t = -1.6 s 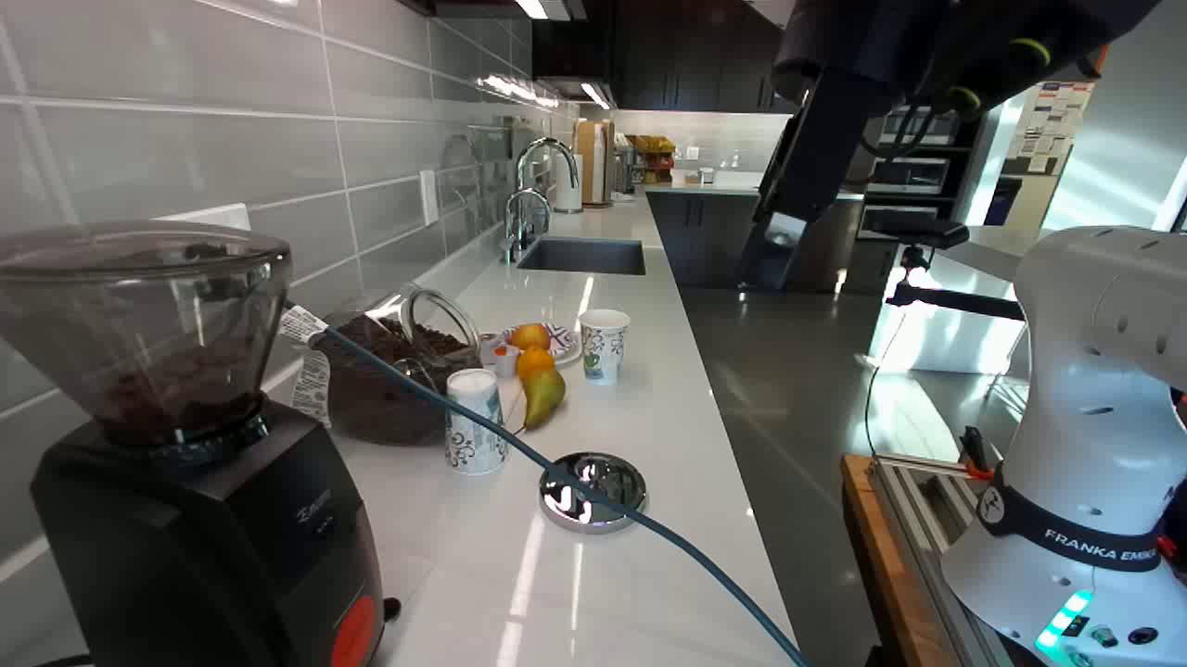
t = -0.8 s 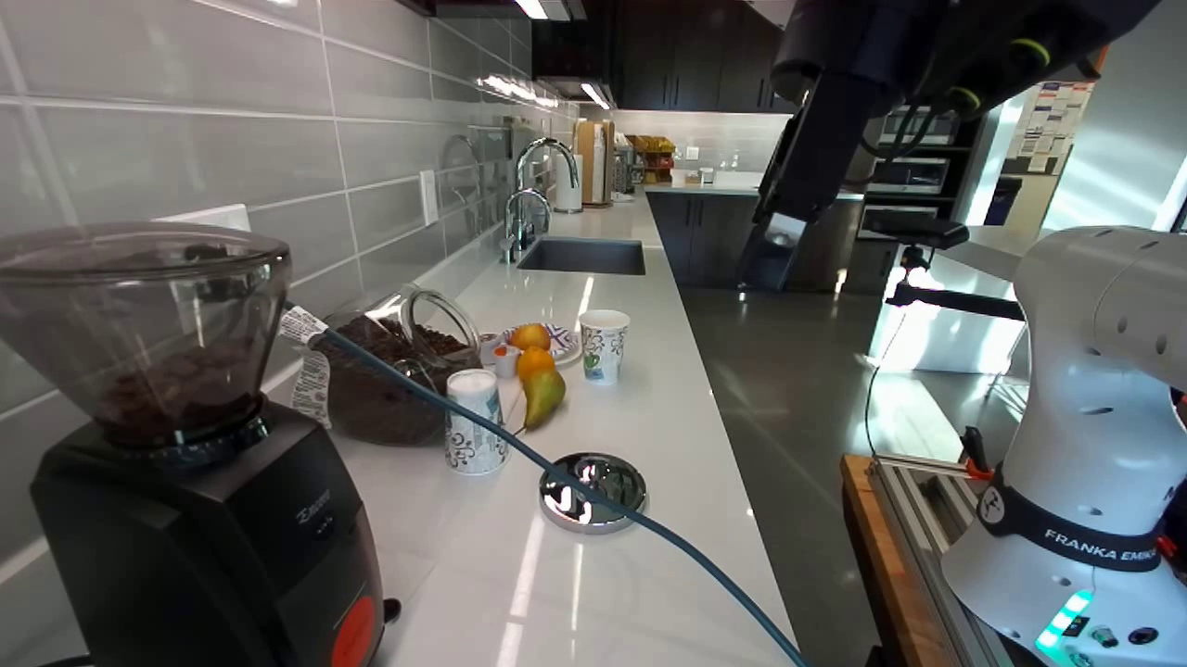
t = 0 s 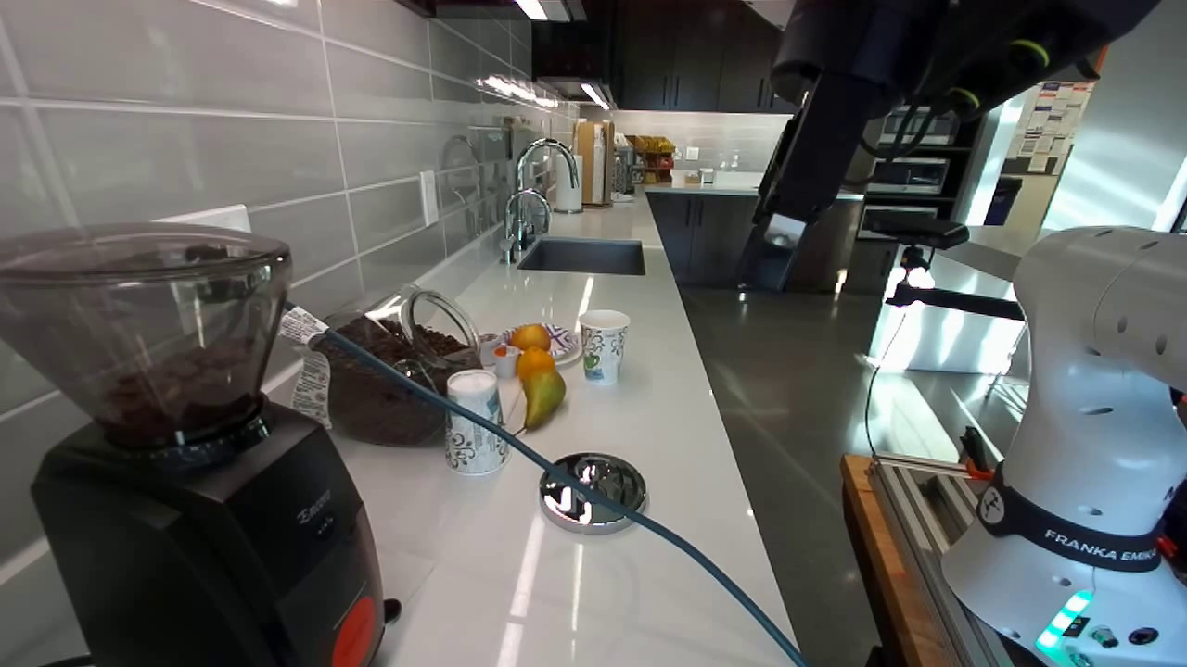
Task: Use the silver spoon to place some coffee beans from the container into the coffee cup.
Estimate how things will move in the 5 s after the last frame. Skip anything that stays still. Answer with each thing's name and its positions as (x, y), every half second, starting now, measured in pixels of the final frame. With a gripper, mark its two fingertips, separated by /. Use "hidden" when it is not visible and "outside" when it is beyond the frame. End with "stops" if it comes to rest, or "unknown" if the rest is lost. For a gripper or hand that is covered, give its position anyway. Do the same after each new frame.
gripper: (748, 275)/(757, 281) (748, 275)/(757, 281) (748, 275)/(757, 281) (703, 242)/(673, 226) (641, 250)/(595, 213) (620, 272)/(573, 240) (613, 273)/(565, 243) (574, 299)/(522, 277) (523, 323)/(467, 303) (517, 334)/(461, 315) (510, 351)/(454, 333)

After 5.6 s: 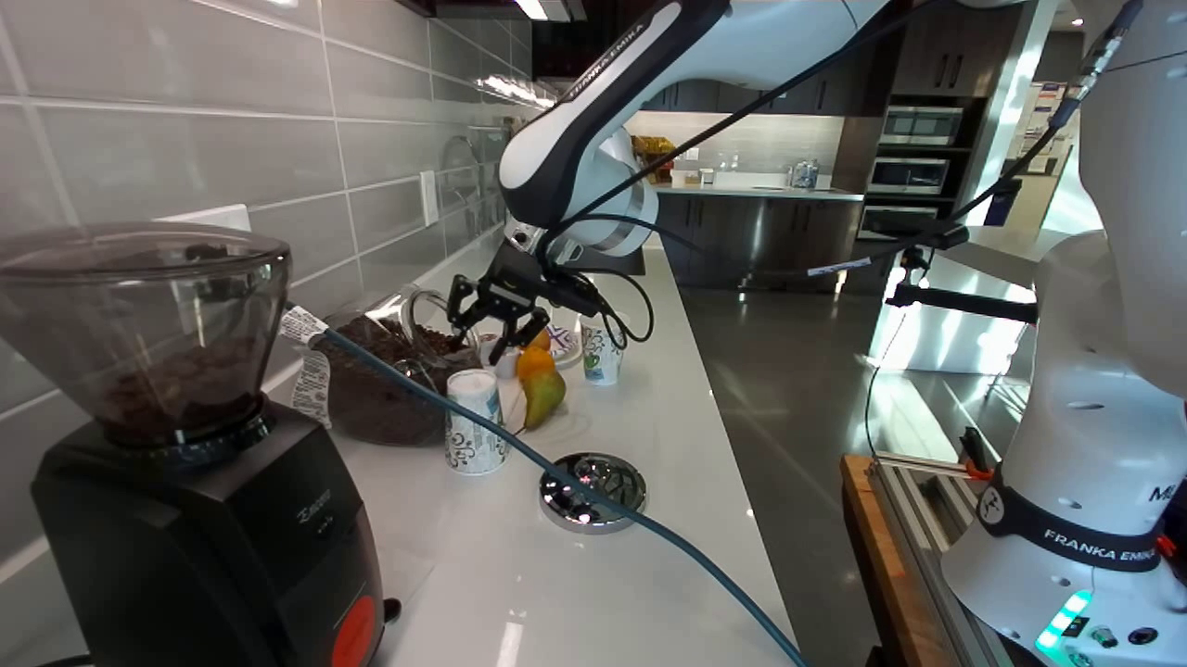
gripper: (490, 361)/(454, 350) (485, 364)/(452, 354) (477, 359)/(461, 354) (480, 359)/(465, 354) (504, 364)/(471, 353) (507, 352)/(478, 342) (495, 346)/(469, 336) (490, 347)/(467, 339) (487, 349)/(468, 342) (480, 345)/(461, 338) (467, 348)/(448, 341)

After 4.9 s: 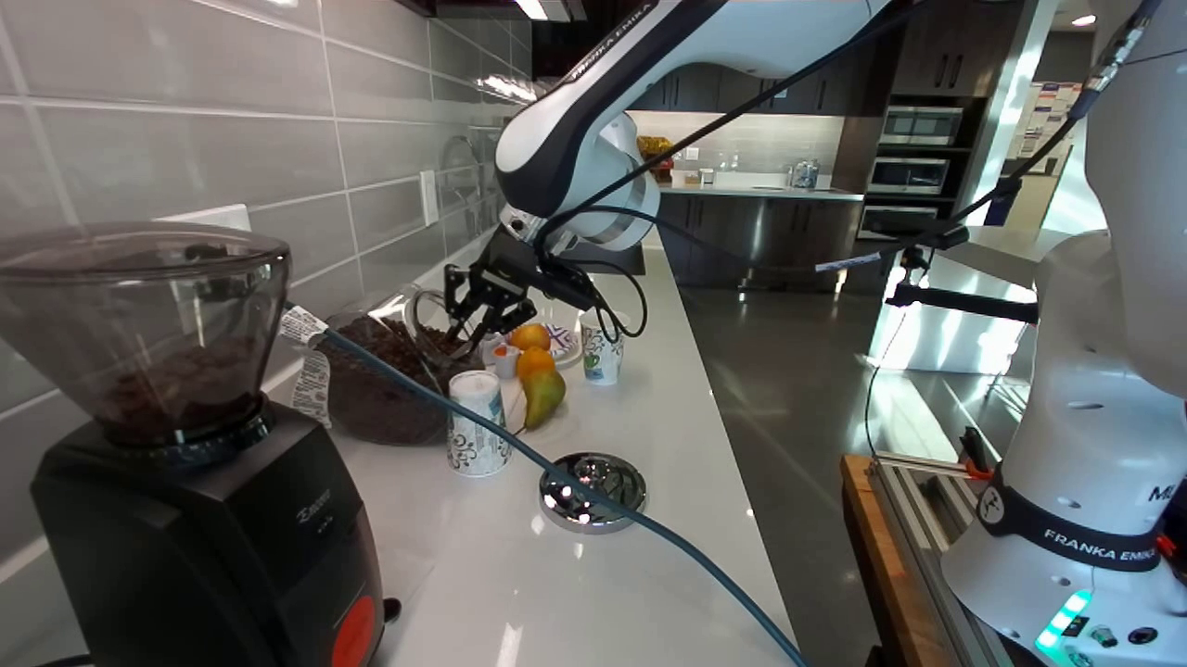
silver spoon: (447, 356) (446, 356) (444, 356) (443, 356) (443, 354) (462, 344) (480, 335) (499, 321) (521, 306) (550, 287) (578, 257)
gripper: (468, 346)/(449, 340) (463, 356)/(446, 351) (449, 352)/(447, 351) (453, 348)/(451, 347) (460, 344)/(458, 343) (467, 331)/(466, 330) (496, 329)/(495, 328) (517, 316)/(516, 314) (541, 297)/(540, 296) (574, 285)/(574, 284) (598, 251)/(598, 250)

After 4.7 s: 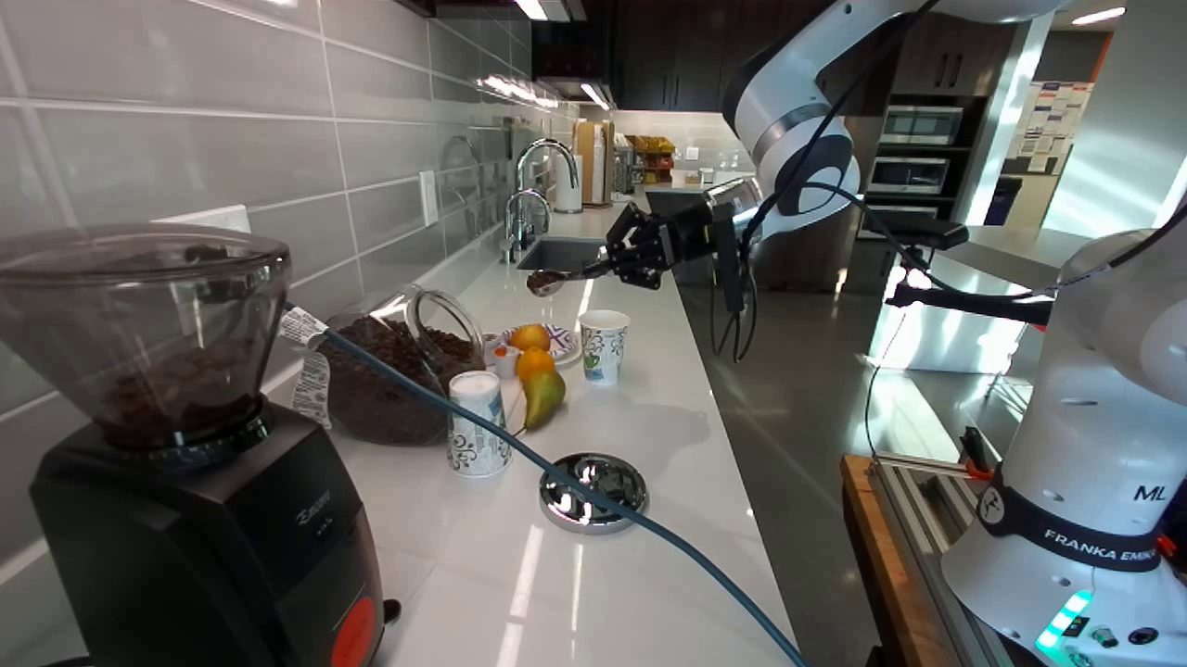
silver spoon: (562, 278) (586, 249) (614, 254) (620, 254) (626, 254) (629, 258) (626, 271) (622, 285) stops
gripper: (586, 274)/(585, 272) (603, 245)/(603, 243) (629, 253)/(628, 251) (659, 247)/(658, 245) (654, 250)/(653, 248) (634, 254)/(634, 252) (627, 268)/(626, 266) (629, 284)/(628, 282) stops

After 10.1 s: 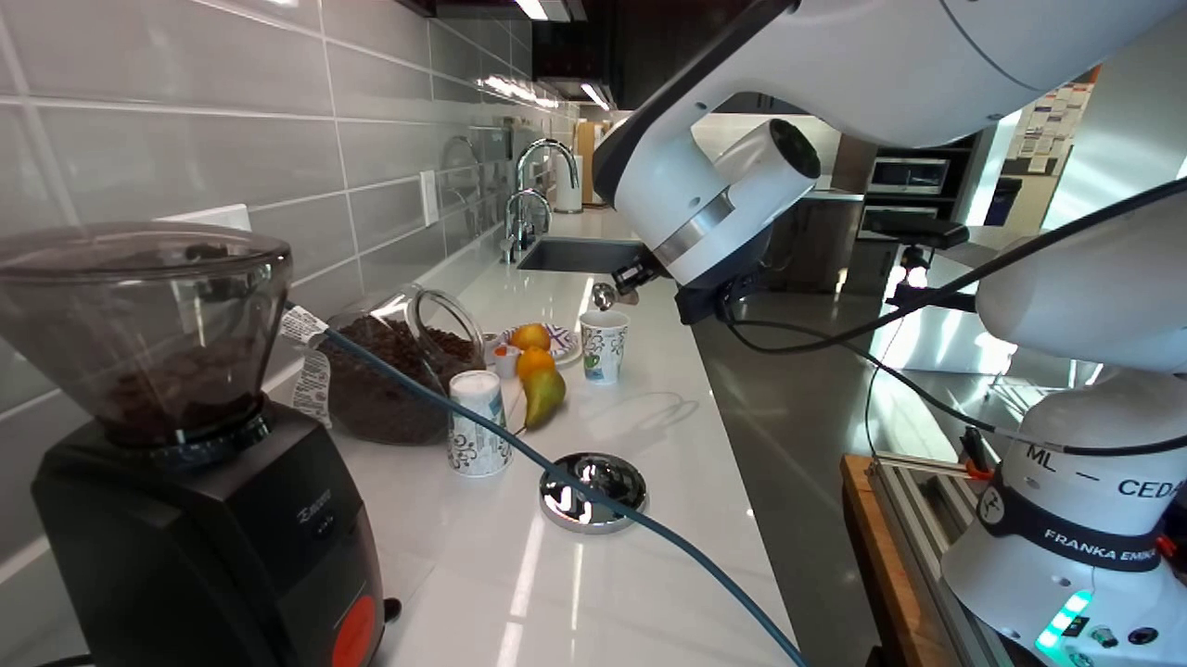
silver spoon: (614, 296) (621, 288) (619, 279) (616, 269) (592, 251) (572, 239) (569, 249) (565, 258) (558, 265) (536, 263) (519, 265)
gripper: (622, 290)/(621, 291) (629, 283)/(628, 283) (618, 272)/(617, 273) (627, 266)/(625, 267) (619, 247)/(618, 247) (589, 237)/(588, 237) (591, 250)/(590, 250) (588, 250)/(587, 249) (580, 256)/(579, 256) (557, 248)/(556, 248) (530, 260)/(529, 260)

